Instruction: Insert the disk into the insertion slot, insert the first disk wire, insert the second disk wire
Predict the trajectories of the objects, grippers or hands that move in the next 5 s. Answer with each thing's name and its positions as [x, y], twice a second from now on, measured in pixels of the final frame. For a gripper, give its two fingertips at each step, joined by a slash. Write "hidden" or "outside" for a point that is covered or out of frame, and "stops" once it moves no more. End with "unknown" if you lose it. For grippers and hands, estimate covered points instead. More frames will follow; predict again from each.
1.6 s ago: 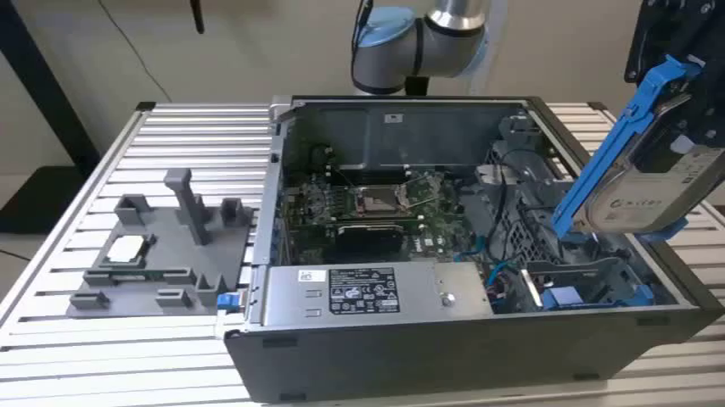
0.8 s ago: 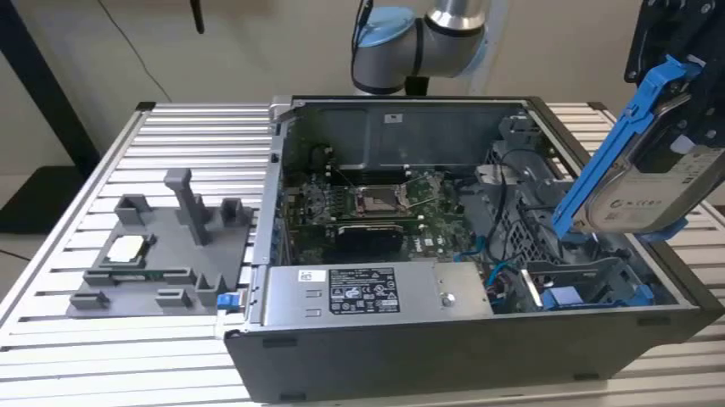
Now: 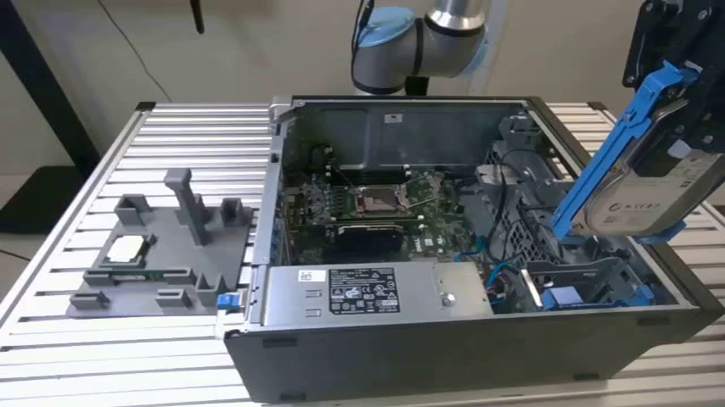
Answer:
hard disk in blue caddy: [650, 168] [648, 172] [646, 176] [644, 179] [640, 187] [635, 196] [630, 203] [625, 210] [621, 216] [618, 222] [614, 227]
gripper: [628, 153]/[647, 172] [624, 160]/[643, 179] [623, 162]/[641, 181] [622, 164]/[640, 183] [619, 171]/[636, 190] [615, 180]/[632, 199] [611, 188]/[627, 207] [606, 192]/[621, 211] [601, 199]/[616, 219] [598, 206]/[613, 225] [597, 210]/[611, 230]

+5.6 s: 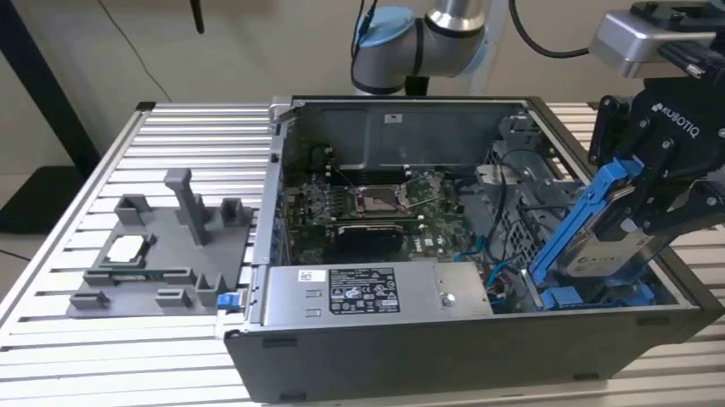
hard disk in blue caddy: [609, 234] [603, 244] [597, 254] [590, 263] [584, 273] [577, 282] [571, 291] stops
gripper: [593, 217]/[607, 236] [590, 220]/[604, 239] [587, 223]/[600, 242] [582, 228]/[595, 247] [582, 228]/[595, 247] [579, 222]/[600, 252] [579, 221]/[599, 251] [577, 216]/[597, 246] [577, 211]/[598, 241] [578, 206]/[598, 235] [570, 196]/[589, 223]

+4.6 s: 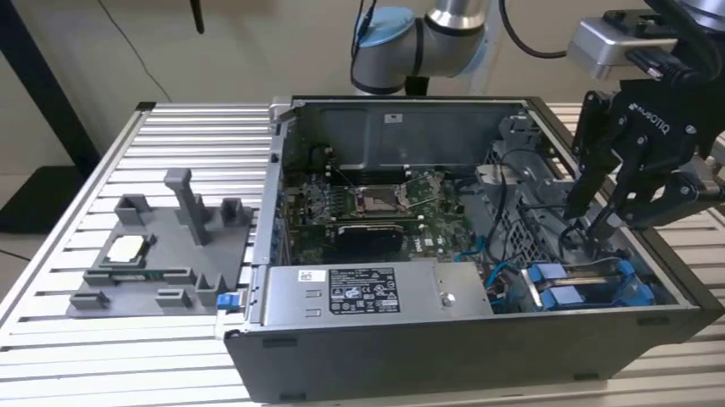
black disk cable: [547, 207] [547, 207] [547, 207] [547, 207] [547, 207] [547, 207] [548, 208] [551, 208] [555, 209] [558, 210] [562, 211]
gripper: [576, 205]/[596, 233] [570, 195]/[589, 222] [570, 197]/[589, 224] [564, 197]/[582, 223] [566, 201]/[580, 221] [570, 207]/[576, 216] [571, 210]/[575, 216] [575, 213]/[580, 220] [582, 217]/[587, 223] [587, 224]/[591, 231] [589, 232]/[594, 239]

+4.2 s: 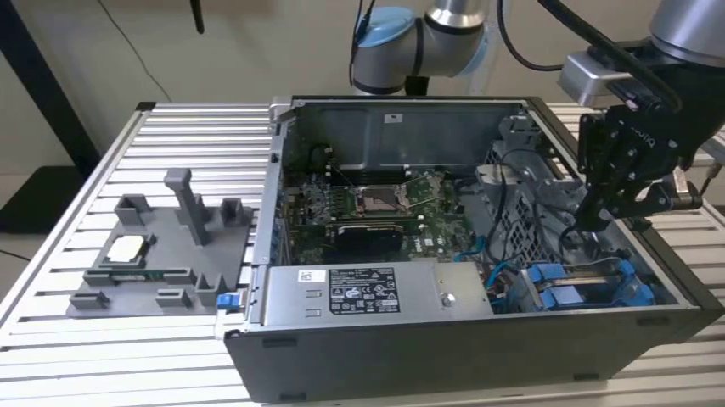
black disk cable: [556, 209] [560, 211] [563, 212] [566, 213] [570, 215] [570, 216] stops
gripper: [585, 219]/[589, 226] [587, 228]/[592, 234] [591, 235]/[596, 241] [598, 240]/[604, 247] [603, 246]/[608, 253] [600, 252]/[605, 259] [598, 255]/[603, 262] [599, 255]/[604, 262] [599, 256]/[603, 263] [597, 256]/[602, 263] [594, 260]/[599, 267]

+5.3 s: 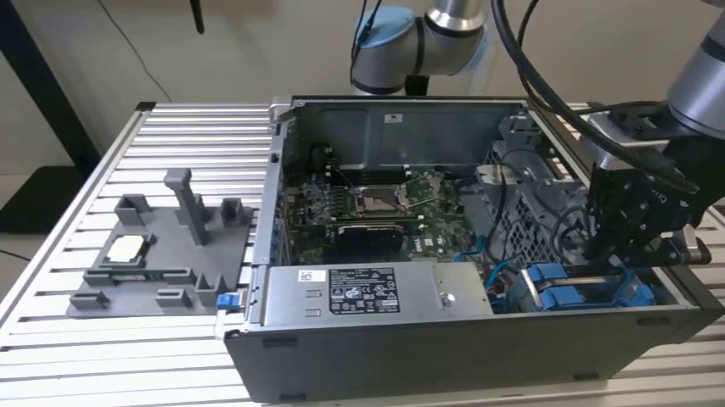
gripper: [593, 259]/[599, 267] [602, 244]/[611, 257] [611, 229]/[621, 242] [617, 226]/[627, 239] [625, 221]/[635, 234] [635, 219]/[645, 231] [641, 216]/[652, 229] [637, 210]/[646, 223] [635, 213]/[642, 224] [636, 217]/[640, 222] [633, 215]/[636, 219]

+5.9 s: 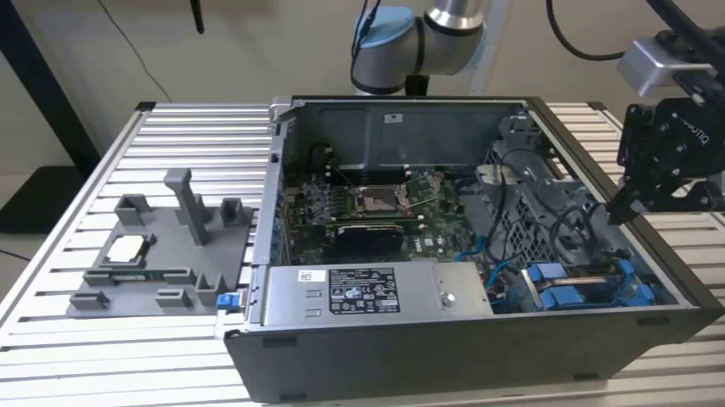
looped black disk cable: [580, 224] [573, 222] [567, 223] [562, 225] stops
gripper: [614, 211]/[617, 216] [602, 211]/[605, 215] [584, 212]/[586, 217] [578, 217]/[581, 221] [576, 220]/[579, 225] [576, 225]/[579, 229] [579, 231]/[582, 235] [582, 238]/[585, 242] [585, 244]/[588, 249] [581, 236]/[585, 242] [580, 230]/[586, 242]

